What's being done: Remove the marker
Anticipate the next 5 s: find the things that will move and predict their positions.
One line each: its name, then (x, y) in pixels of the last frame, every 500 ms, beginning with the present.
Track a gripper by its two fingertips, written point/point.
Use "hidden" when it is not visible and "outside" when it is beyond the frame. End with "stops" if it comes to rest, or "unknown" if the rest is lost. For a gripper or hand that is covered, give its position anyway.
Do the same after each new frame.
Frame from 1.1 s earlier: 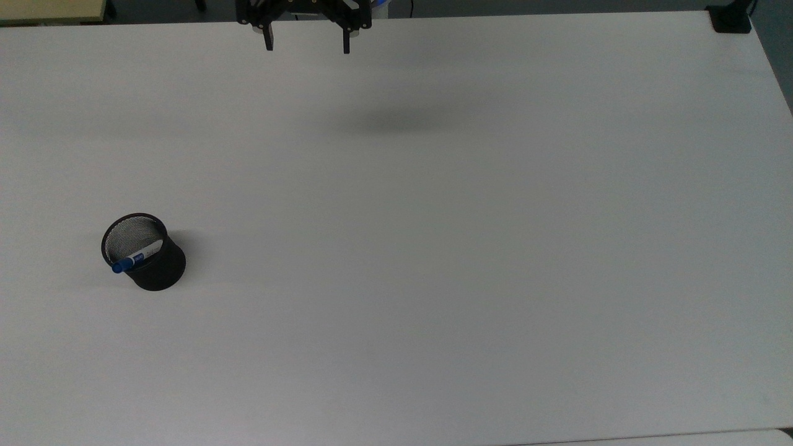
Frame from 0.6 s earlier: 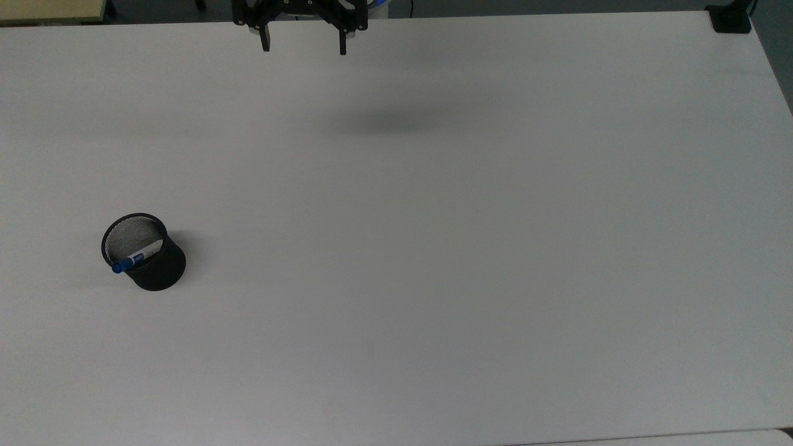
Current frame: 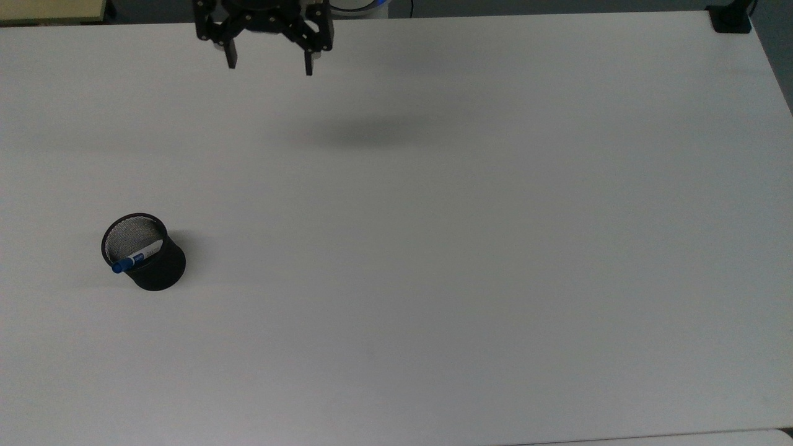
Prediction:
white marker with blue cap: (143, 254) (143, 254) (143, 254) (143, 254) (142, 254) (138, 254) (126, 252) (127, 235) (184, 211) (252, 217) (283, 238)
gripper: (235, 65)/(305, 71) (158, 132)/(227, 144) (95, 182)/(158, 200) (84, 237)/(130, 253) (97, 261)/(128, 271) (106, 266)/(120, 270) (101, 266)/(112, 269) (60, 237)/(73, 242) (165, 224)/(178, 226) (243, 247)/(254, 248) (262, 257)/(283, 258)

